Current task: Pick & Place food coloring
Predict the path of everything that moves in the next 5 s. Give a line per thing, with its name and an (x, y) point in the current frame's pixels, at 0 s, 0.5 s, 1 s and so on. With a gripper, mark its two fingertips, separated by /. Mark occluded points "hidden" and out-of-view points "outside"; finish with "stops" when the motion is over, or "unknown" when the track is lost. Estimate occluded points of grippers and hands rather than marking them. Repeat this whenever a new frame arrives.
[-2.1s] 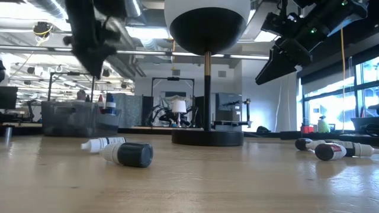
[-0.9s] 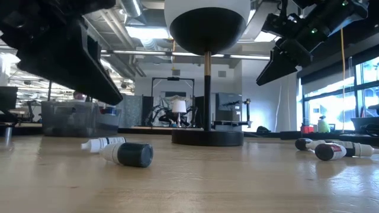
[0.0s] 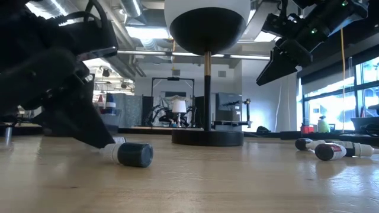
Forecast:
robot's left gripper: (112, 141)/(114, 147) (109, 150)/(112, 156) (105, 143)/(105, 145) (83, 81)/(86, 82) (68, 84)/(72, 86) (73, 96)/(76, 98) (74, 109)/(76, 111) (71, 114)/(73, 117) (71, 97)/(73, 103) (106, 72)/(111, 74) (135, 45)/(133, 35)

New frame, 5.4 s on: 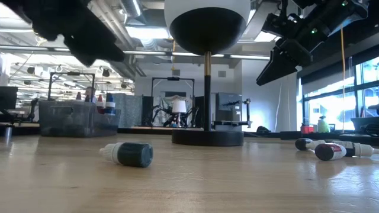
dark green bottle with white cap: (127, 154) (127, 154) (127, 154) (133, 154) (150, 153) (166, 152) (172, 152) (171, 152) (171, 152) (171, 152) (167, 152)
robot's left gripper: (124, 57)/(115, 42) (132, 92)/(112, 80) (129, 136)/(110, 132) (128, 155)/(117, 157) (128, 155)/(123, 156) (129, 154)/(125, 155) (135, 150)/(132, 151) (146, 141)/(144, 141) (145, 143)/(142, 142) (132, 139)/(110, 127) (141, 131)/(120, 120)
robot's right gripper: (257, 85)/(257, 82) (257, 85)/(257, 82) (257, 85)/(257, 82) (257, 85)/(257, 82) (257, 85)/(257, 82) (247, 90)/(237, 92) (234, 115)/(216, 114) (221, 127)/(198, 123) (200, 149)/(180, 143) (223, 165)/(193, 154) (222, 154)/(189, 143)

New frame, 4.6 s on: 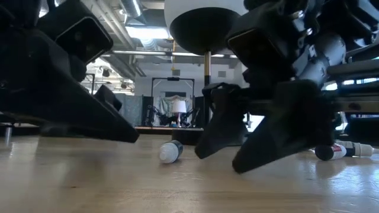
dark green bottle with white cap: (171, 152) (166, 152) stops
robot's left gripper: (135, 135)/(112, 122) (141, 131)/(120, 120) (136, 144)/(114, 138) (156, 99)/(144, 98) (156, 98)/(144, 96) (165, 122)/(155, 123) (163, 134)/(150, 135) (160, 135)/(147, 136) (161, 134)/(149, 137) (162, 134)/(150, 137) (170, 121)/(153, 123)
robot's right gripper: (228, 165)/(195, 153) (209, 161)/(178, 149) (185, 187)/(158, 170) (230, 174)/(194, 164) (285, 144)/(244, 140) (250, 69)/(237, 72) (238, 83)/(231, 83) (232, 86)/(229, 86) stops

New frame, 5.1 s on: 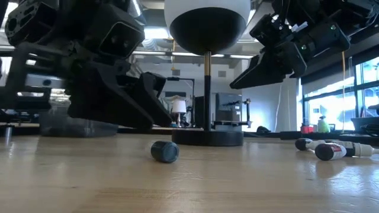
dark green bottle with white cap: (163, 151) (163, 151) (163, 151) (164, 151) (159, 143) (131, 105) (89, 86) (68, 105) (67, 107) hidden hidden
robot's left gripper: (169, 122)/(151, 124) (173, 122)/(148, 125) (174, 137)/(151, 140) (171, 155)/(153, 159) (168, 154)/(159, 155) (130, 108)/(126, 106) (87, 88)/(90, 90) (68, 107)/(72, 109) (66, 109)/(70, 110) (66, 107)/(71, 109) (109, 77)/(114, 77)
robot's right gripper: (233, 88)/(229, 87) (234, 89)/(230, 89) (234, 89)/(230, 89) (236, 91)/(232, 91) (237, 93)/(232, 92) (237, 94)/(233, 92) (238, 94)/(233, 93) (238, 95)/(233, 93) (239, 96)/(234, 94) (239, 95)/(234, 94) (284, 81)/(284, 87)

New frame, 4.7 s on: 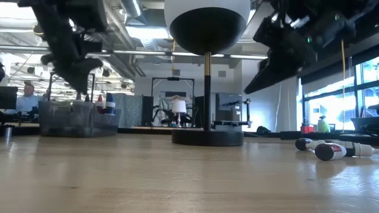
robot's left gripper: (80, 94)/(85, 95) (126, 64)/(131, 62) (147, 47)/(150, 44) (151, 48)/(154, 46) (151, 48)/(154, 46) (151, 48)/(154, 46) (151, 49)/(153, 47) (147, 56)/(148, 54) stops
robot's right gripper: (248, 91)/(245, 93) (320, 82)/(325, 87) (365, 96)/(363, 102) (343, 87)/(334, 98) (347, 92)/(340, 103) (359, 108)/outside (371, 124)/outside outside outside outside outside

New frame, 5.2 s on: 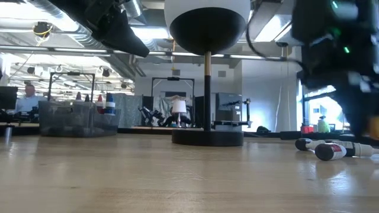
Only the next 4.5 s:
yellow squeeze bottle: (378, 128) (326, 53) (212, 8) (164, 42) (116, 76) (69, 109) stops
robot's left gripper: (147, 55)/(149, 54) (147, 51)/(148, 49) outside outside outside outside outside outside outside outside
robot's right gripper: (365, 136)/(374, 134) (285, 47)/(287, 54) outside outside/(90, 0) (52, 66)/(62, 70) (57, 86)/(68, 91) (51, 75)/(71, 83) (71, 84)/(85, 94) (118, 40)/(120, 55) outside

